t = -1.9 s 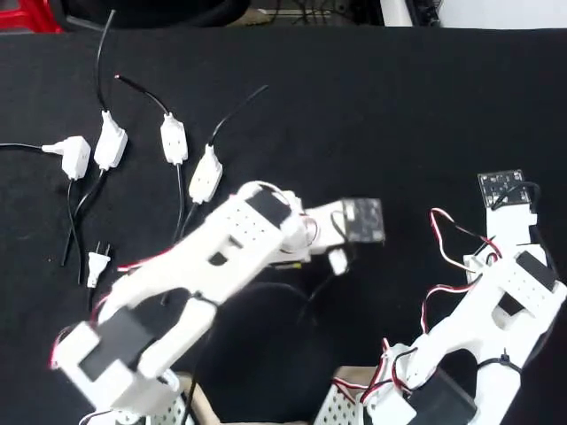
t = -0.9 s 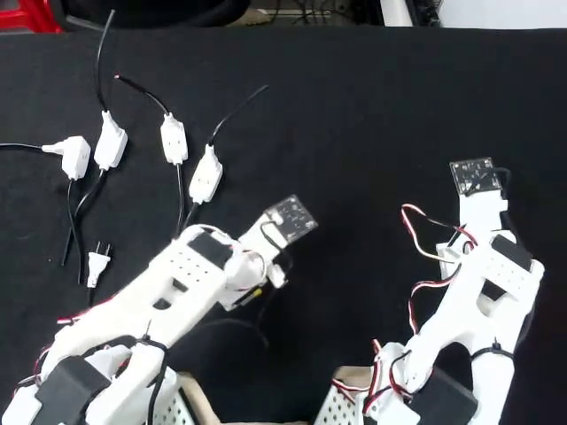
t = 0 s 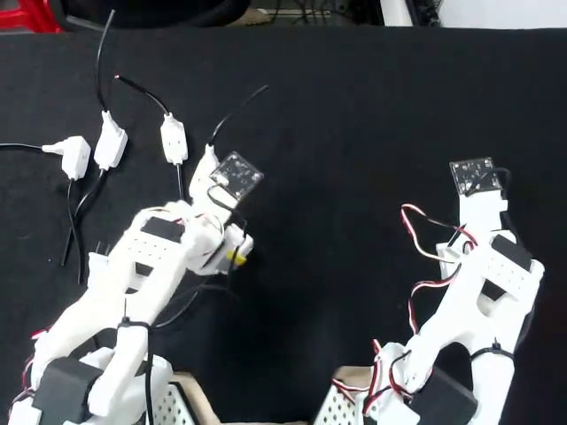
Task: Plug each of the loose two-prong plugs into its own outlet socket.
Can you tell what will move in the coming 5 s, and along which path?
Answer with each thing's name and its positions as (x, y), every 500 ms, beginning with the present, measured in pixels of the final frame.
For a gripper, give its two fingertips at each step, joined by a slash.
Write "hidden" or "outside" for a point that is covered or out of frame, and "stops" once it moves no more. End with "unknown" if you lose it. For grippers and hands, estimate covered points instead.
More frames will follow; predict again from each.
white outlet socket with black cord: (226, 243) (209, 242) (209, 242) (209, 242) (210, 242) (213, 241) (215, 241) stops
white two-prong plug with black cord: (97, 266) hidden hidden hidden hidden hidden hidden hidden hidden hidden (271, 257)
left gripper: (237, 260)/(218, 236) (213, 251)/(196, 231) (179, 257)/(156, 242) (145, 263)/(117, 252) (116, 268)/(85, 260) (106, 267)/(82, 261) (96, 265)/(80, 261) (122, 270)/(111, 261) (202, 284)/(192, 262) (256, 290)/(244, 258) (200, 274)/(177, 250)
right gripper: (457, 258)/(470, 256) (457, 258)/(470, 256) (444, 254)/(457, 252) (431, 251)/(444, 248) (421, 249)/(434, 244) (421, 248)/(434, 244) (421, 248)/(434, 244) (422, 246)/(436, 242) (426, 243)/(439, 237) (419, 240)/(432, 233) (357, 247)/(367, 234)

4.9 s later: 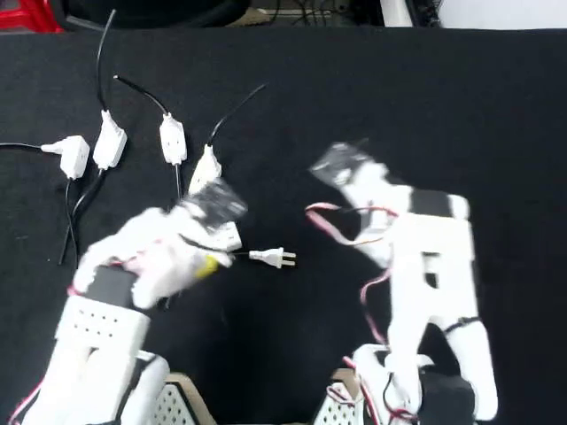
white two-prong plug with black cord: (271, 257) hidden hidden hidden (271, 257) hidden hidden hidden hidden (222, 197) (230, 195)
left gripper: (215, 268)/(197, 242) (137, 296)/(99, 282) (138, 294)/(102, 282) (139, 292)/(105, 282) (139, 292)/(105, 282) (139, 292)/(105, 282) (139, 292)/(105, 282) (139, 292)/(105, 282) (158, 274)/(118, 263) (184, 250)/(139, 238) (217, 222)/(170, 211)
right gripper: (379, 241)/(392, 230) (268, 271)/(268, 249) (264, 270)/(265, 246) (262, 269)/(265, 242) (266, 265)/(271, 241) (268, 262)/(273, 243) (267, 260)/(272, 246) (266, 251)/(271, 238) (237, 221)/(246, 209) (209, 195)/(224, 185) (219, 195)/(237, 188)

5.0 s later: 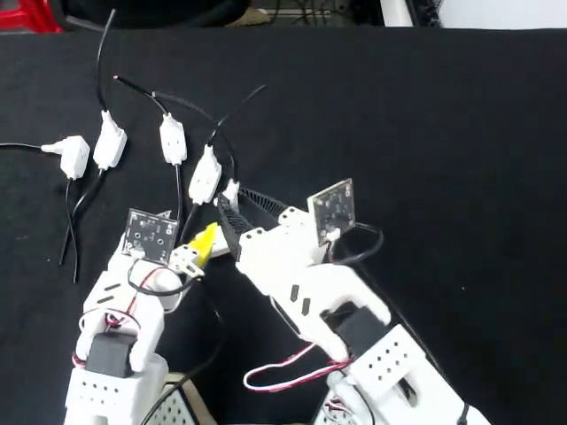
white two-prong plug with black cord: (230, 195) (224, 213) (219, 223) (212, 222) (205, 230) (206, 238) hidden hidden hidden hidden hidden
left gripper: (217, 222)/(170, 211) (213, 220)/(166, 210) (210, 221)/(163, 212) (205, 228)/(162, 219) (192, 217)/(149, 214) (169, 220)/(126, 221) (156, 259)/(120, 252) (157, 273)/(124, 261) stops
right gripper: (219, 195)/(237, 188) (212, 215)/(231, 208) (207, 225)/(226, 218) (201, 224)/(220, 216) (194, 232)/(213, 224) (215, 239)/(230, 230) (238, 233)/(250, 223) (231, 227)/(245, 218) (223, 232)/(236, 223) (216, 240)/(229, 230) (213, 244)/(236, 225)

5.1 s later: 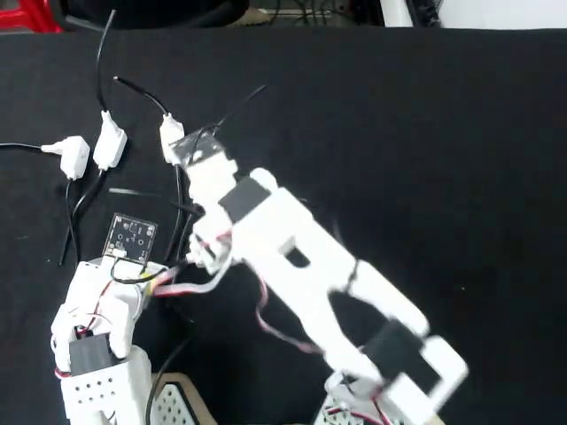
white outlet socket with black cord: (212, 250) (212, 250) (212, 250) (215, 241) hidden hidden hidden (238, 183) stops
white two-prong plug with black cord: hidden (221, 238) hidden hidden hidden hidden hidden (222, 168) stops
left gripper: (157, 273)/(124, 261) (171, 282)/(139, 267) (205, 272)/(180, 248) (222, 256)/(207, 234) (232, 236)/(217, 218) (232, 190)/(213, 182) (206, 194)/(162, 184) (171, 210)/(124, 203) (142, 237)/(114, 235) (145, 251)/(120, 247) (147, 259)/(124, 254)
right gripper: (213, 245)/(238, 223) (352, 210)/(380, 200) (366, 205)/(391, 199) (370, 204)/(393, 199) (369, 204)/(392, 199) (367, 204)/(390, 199) (358, 219)/(379, 212) (349, 236)/(366, 228) (343, 247)/(356, 241) stops

